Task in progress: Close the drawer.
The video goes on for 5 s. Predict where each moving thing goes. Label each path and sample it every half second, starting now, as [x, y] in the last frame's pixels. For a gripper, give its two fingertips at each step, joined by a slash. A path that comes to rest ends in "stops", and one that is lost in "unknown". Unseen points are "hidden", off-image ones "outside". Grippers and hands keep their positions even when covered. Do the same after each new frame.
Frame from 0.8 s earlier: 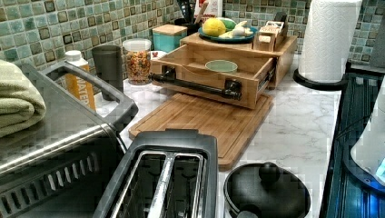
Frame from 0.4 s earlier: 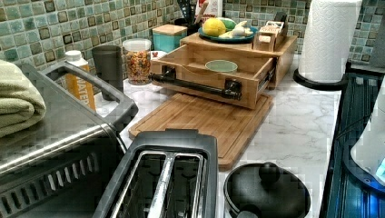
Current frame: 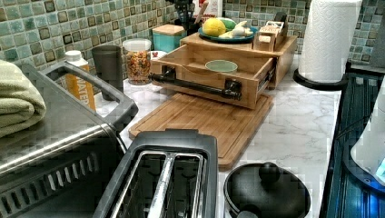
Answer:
wooden drawer with black handle: [214, 75] [214, 75] [214, 75] [214, 75] [214, 75] [214, 75] [214, 75] [215, 74] [217, 72] [220, 70] [226, 64]
light green bowl: [221, 69] [221, 69] [221, 69] [221, 69] [221, 69] [221, 69] [221, 69] [222, 68] [224, 66] [227, 64] [232, 59]
black robot gripper: [187, 25]/[190, 25] [178, 47]/[181, 47] [165, 64]/[168, 64] [162, 75]/[165, 75] [168, 89]/[173, 89] [176, 99]/[181, 99] [185, 104]/[190, 104] [191, 103]/[196, 103] [194, 98]/[199, 98] [198, 92]/[202, 92] [206, 84]/[210, 84]

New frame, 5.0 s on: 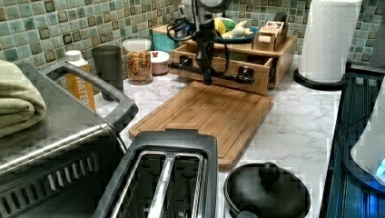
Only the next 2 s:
wooden drawer with black handle: [226, 64] [231, 61] [234, 58] stops
black robot gripper: [206, 84]/[210, 84] [214, 77]/[218, 77] [219, 73]/[223, 73] stops

